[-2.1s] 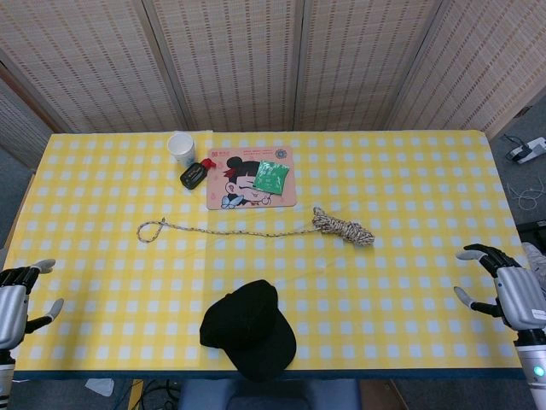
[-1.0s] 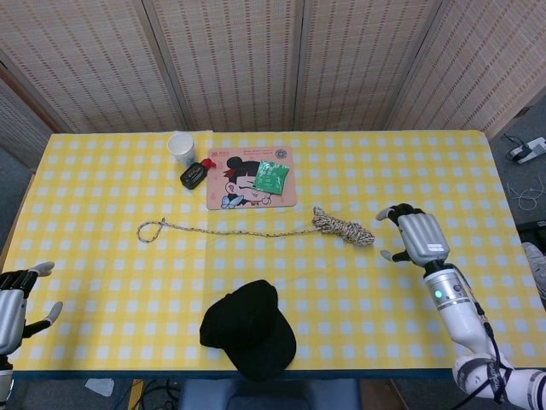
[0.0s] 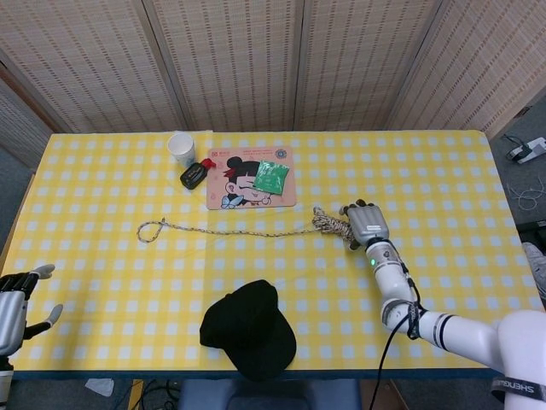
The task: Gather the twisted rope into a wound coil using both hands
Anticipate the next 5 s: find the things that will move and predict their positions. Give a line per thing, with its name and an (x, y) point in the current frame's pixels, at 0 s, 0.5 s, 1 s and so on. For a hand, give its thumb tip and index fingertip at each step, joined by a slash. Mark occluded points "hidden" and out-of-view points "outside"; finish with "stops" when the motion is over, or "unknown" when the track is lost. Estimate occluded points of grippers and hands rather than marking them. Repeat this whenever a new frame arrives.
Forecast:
speckled braided rope: (305, 229) (305, 229) (301, 229) (294, 225) (293, 218) (301, 220) (306, 222) (308, 223) stops
left robot hand: (61, 306)/(54, 266) (62, 306)/(55, 268) (62, 306)/(55, 268) (64, 294)/(58, 257) (79, 266)/(78, 231) (124, 243)/(128, 213) (165, 233)/(169, 211) (175, 227)/(178, 209) (180, 225)/(182, 211) (186, 224)/(188, 214) (186, 225)/(186, 216)
right robot hand: (346, 241)/(340, 214) (344, 242)/(339, 217) (342, 241)/(338, 218) (336, 234)/(332, 214) (331, 222)/(328, 203) (337, 224)/(334, 204) (342, 227)/(339, 208) (345, 229)/(342, 210) stops

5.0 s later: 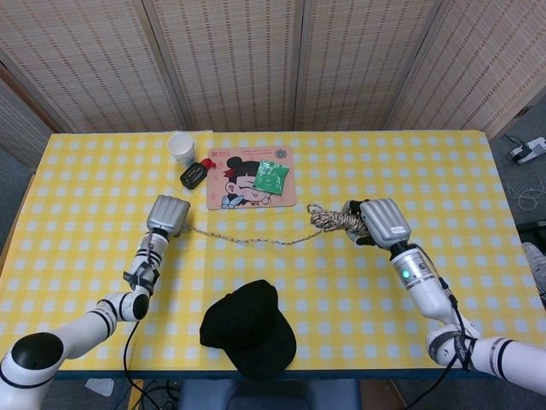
speckled braided rope: (311, 225) (311, 225) (312, 225) (313, 225) (312, 225) (309, 222) (304, 207) (284, 205) (255, 200) (236, 197) (236, 197)
left robot hand: (186, 225)/(186, 216) (186, 225)/(185, 218) (186, 225)/(185, 220) (188, 227)/(187, 222) (184, 226)/(184, 222) (174, 222)/(173, 218) (151, 220)/(149, 216) (141, 216)/(138, 212) (148, 206)/(144, 202) (165, 198)/(160, 195) (188, 190)/(182, 187)
right robot hand: (347, 231)/(344, 212) (347, 231)/(344, 212) (348, 231)/(344, 212) (348, 231)/(345, 213) (348, 231)/(345, 212) (348, 230)/(345, 209) (346, 214)/(344, 192) (324, 209)/(321, 190) (286, 205)/(284, 185) (260, 204)/(257, 182) (258, 205)/(255, 183)

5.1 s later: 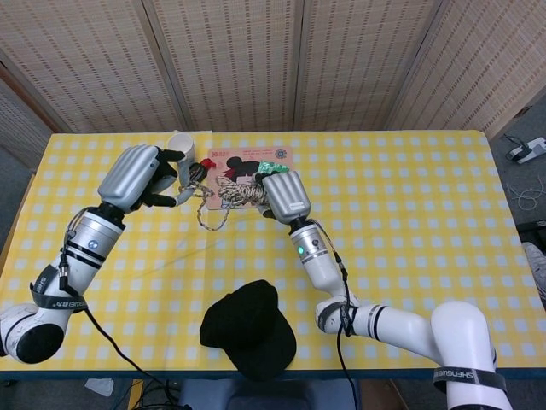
speckled braided rope: (236, 196) (218, 210) (205, 216) (210, 215) (224, 215) (236, 207) (247, 196) (261, 180) (261, 172) (254, 171) (237, 174)
left robot hand: (193, 189)/(186, 185) (218, 189)/(212, 183) (223, 177)/(216, 172) (210, 167)/(204, 164) (192, 164)/(186, 160) (168, 171)/(163, 167) (154, 179)/(150, 176) (139, 189)/(135, 186) (133, 186)/(129, 183) (140, 178)/(135, 175) (163, 179)/(158, 175)
right robot hand: (258, 205)/(254, 184) (228, 219)/(226, 198) (214, 227)/(210, 206) (220, 227)/(215, 206) (232, 226)/(229, 203) (249, 218)/(248, 195) (259, 210)/(261, 182) (274, 193)/(281, 164) (276, 183)/(281, 157) (268, 184)/(273, 156) (250, 187)/(252, 160)

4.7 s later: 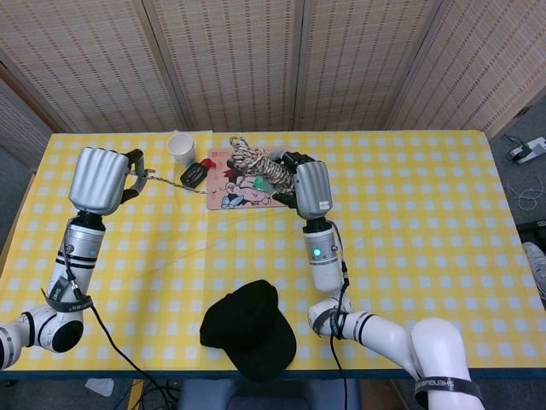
speckled braided rope: (250, 171) (229, 177) (217, 189) (212, 201) (202, 207) (206, 203) (212, 196) (204, 208) (203, 217) (212, 214) (224, 204)
left robot hand: (145, 176)/(140, 173) (175, 181)/(171, 177) (211, 187)/(206, 180) (227, 181)/(221, 173) (221, 168)/(214, 162) (226, 170)/(220, 165) (234, 181)/(229, 174) (225, 170)/(217, 165) (197, 161)/(190, 157) (172, 167)/(166, 163) (159, 179)/(154, 175)
right robot hand: (264, 185)/(269, 157) (241, 188)/(241, 162) (222, 200)/(222, 175) (214, 209)/(213, 187) (206, 218)/(202, 196) (207, 211)/(205, 190) (211, 204)/(212, 182) (207, 219)/(204, 198) (212, 230)/(207, 209) (216, 230)/(212, 208) (226, 220)/(227, 191)

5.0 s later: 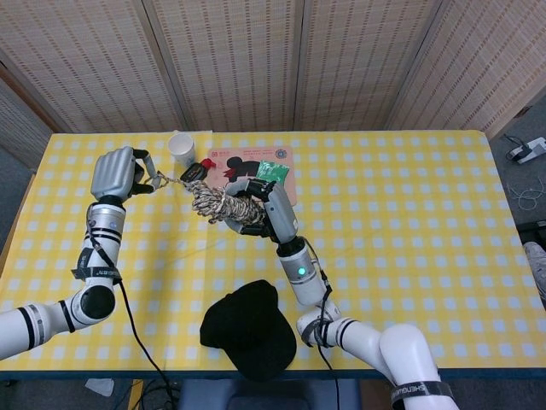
speckled braided rope: (224, 204) (231, 188) (235, 175) (233, 171) (229, 172) (212, 184) (197, 203) (196, 215) (197, 218) (198, 219) (196, 222)
left robot hand: (159, 179)/(154, 175) (148, 180)/(143, 177) (148, 179)/(143, 176) (159, 178)/(154, 175) (185, 198)/(180, 194) (211, 206)/(204, 201) (223, 201)/(215, 195) (215, 186)/(208, 181) (196, 180)/(189, 175) (183, 178)/(176, 174) (168, 176)/(164, 170)
right robot hand: (226, 220)/(227, 191) (235, 202)/(237, 177) (240, 189)/(245, 165) (239, 184)/(244, 160) (233, 185)/(236, 161) (216, 199)/(219, 174) (204, 214)/(203, 193) (199, 226)/(196, 205) (203, 230)/(201, 206) (205, 233)/(202, 209) (204, 235)/(201, 213)

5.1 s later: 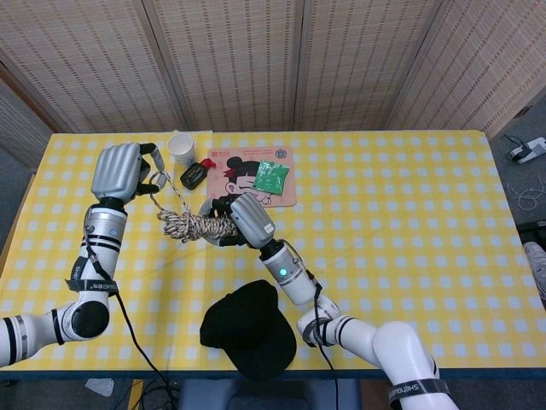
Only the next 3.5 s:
speckled braided rope: (195, 223) (195, 224) (198, 225) (213, 211) (252, 197) (289, 198) (309, 204) (324, 208)
left robot hand: (165, 175)/(161, 169) (155, 179)/(155, 154) (148, 183)/(144, 138) (133, 191)/(127, 149) (107, 197)/(101, 155) (75, 213)/(69, 173) (49, 237)/(44, 198) (35, 269)/(27, 231)
right robot hand: (203, 236)/(200, 214) (203, 237)/(200, 214) (206, 238)/(203, 216) (218, 225)/(217, 200) (255, 210)/(254, 183) (293, 210)/(293, 184) (310, 216)/(309, 190) (323, 219)/(324, 194)

